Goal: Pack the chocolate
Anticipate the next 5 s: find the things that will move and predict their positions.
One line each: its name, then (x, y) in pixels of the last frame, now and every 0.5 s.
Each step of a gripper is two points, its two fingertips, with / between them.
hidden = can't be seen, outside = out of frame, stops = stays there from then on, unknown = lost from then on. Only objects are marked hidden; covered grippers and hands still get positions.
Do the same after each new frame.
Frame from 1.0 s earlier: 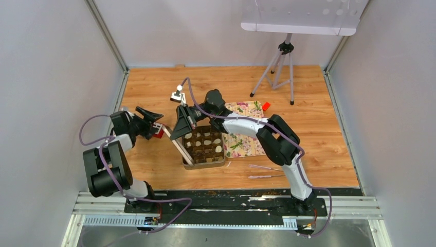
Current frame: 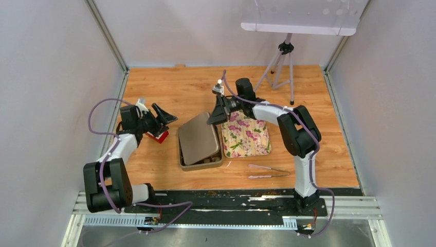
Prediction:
square metal tin lid: (199, 138) (203, 140) (202, 144) (201, 146) (201, 146) (201, 146) (199, 147) stops
robot's left gripper: (168, 127)/(176, 118) (173, 138)/(183, 131) (178, 150)/(188, 142) (173, 151)/(185, 143) (177, 151)/(187, 146) (177, 152)/(187, 147) (177, 152)/(186, 148) (173, 154)/(181, 151) (175, 151)/(182, 148) (174, 152)/(181, 150) (173, 155)/(184, 151)
robot's right gripper: (207, 123)/(207, 125) (216, 133)/(220, 135) (214, 143)/(220, 141) (212, 144)/(220, 140) (210, 144)/(221, 139) (209, 143)/(220, 139) (208, 144)/(218, 139) (211, 147)/(221, 142) (210, 145)/(217, 143) (210, 145)/(218, 142) (208, 145)/(213, 144)

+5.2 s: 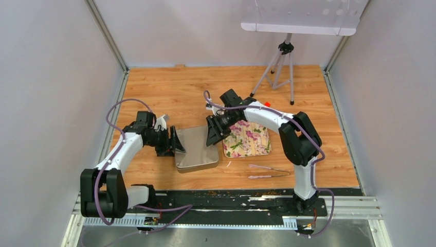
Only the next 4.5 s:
robot's left gripper: (175, 155)/(185, 151) (175, 154)/(185, 151) (175, 153)/(185, 150) (175, 153)/(184, 150) (175, 151)/(183, 147) (178, 137)/(185, 134) (176, 127)/(184, 125) (181, 127)/(184, 126) (177, 123)/(184, 121) (181, 140)/(184, 140)
robot's right gripper: (207, 145)/(212, 144) (211, 144)/(219, 142) (211, 146)/(215, 146) (211, 146)/(215, 146) (212, 145)/(217, 144) (212, 141)/(218, 140) (213, 127)/(220, 124) (214, 128)/(217, 128) (211, 121)/(217, 117) (214, 124)/(215, 123)

